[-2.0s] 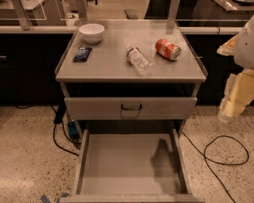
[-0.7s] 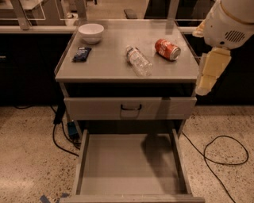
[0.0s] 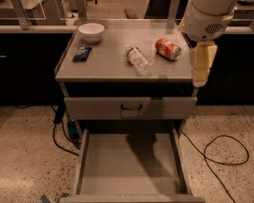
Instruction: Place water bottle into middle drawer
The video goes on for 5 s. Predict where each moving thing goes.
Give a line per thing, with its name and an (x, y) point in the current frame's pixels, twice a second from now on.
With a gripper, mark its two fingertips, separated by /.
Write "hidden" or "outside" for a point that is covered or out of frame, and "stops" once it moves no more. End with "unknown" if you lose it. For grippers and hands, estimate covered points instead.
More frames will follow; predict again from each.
robot gripper with yellow fingers: (179, 29)/(199, 85) (180, 29)/(201, 82) (176, 24)/(196, 75) (169, 17)/(188, 64) (159, 15)/(183, 57) (150, 14)/(180, 53) (148, 11)/(179, 52) (144, 13)/(176, 52) (134, 15)/(171, 53) (124, 18)/(165, 53) (118, 17)/(161, 49)

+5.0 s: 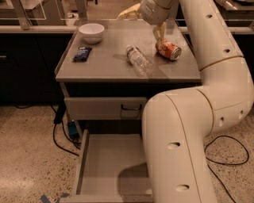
clear plastic water bottle: (139, 61) (139, 61) (139, 61) (132, 60) (129, 59) (128, 58) (127, 57) (127, 57) (127, 52) (127, 45) (134, 43)
robot gripper with yellow fingers: (118, 17)/(161, 49) (111, 28)/(155, 53) (108, 39)/(150, 62) (109, 45)/(150, 70) (112, 50)/(142, 71) (115, 54)/(134, 68) (117, 55)/(132, 66) (116, 54)/(131, 66) (116, 50)/(132, 62) (116, 44)/(133, 56) (121, 42)/(141, 54)

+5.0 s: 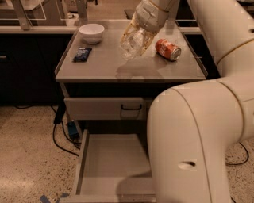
clear plastic water bottle: (134, 43) (143, 47) (146, 58) (144, 62) (145, 75) (147, 96) (150, 123) (147, 139) (146, 143) (144, 153) (145, 158)
robot gripper with yellow fingers: (121, 42)/(141, 54) (128, 45)/(150, 58) (132, 56)/(155, 70) (130, 59)/(153, 72) (130, 72)/(152, 84) (133, 93)/(153, 104) (137, 119)/(156, 130) (134, 134)/(154, 144) (134, 139)/(153, 148) (134, 149)/(152, 157) (135, 154)/(153, 161)

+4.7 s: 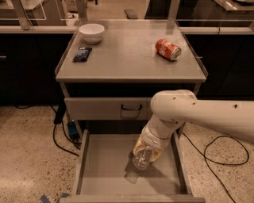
clear plastic water bottle: (144, 157) (145, 158) (142, 162) (138, 169) (137, 172) (137, 173) (135, 172) (133, 172) (134, 172) (136, 172) (139, 173)
robot gripper with yellow fingers: (134, 153)/(152, 161) (135, 154)/(153, 162) (133, 159)/(151, 165) (131, 165)/(147, 169) (130, 168)/(146, 172) (129, 169)/(144, 174) (126, 171)/(140, 176) (125, 171)/(139, 176) (125, 171)/(139, 176) (124, 169)/(144, 177) (118, 164)/(153, 180)

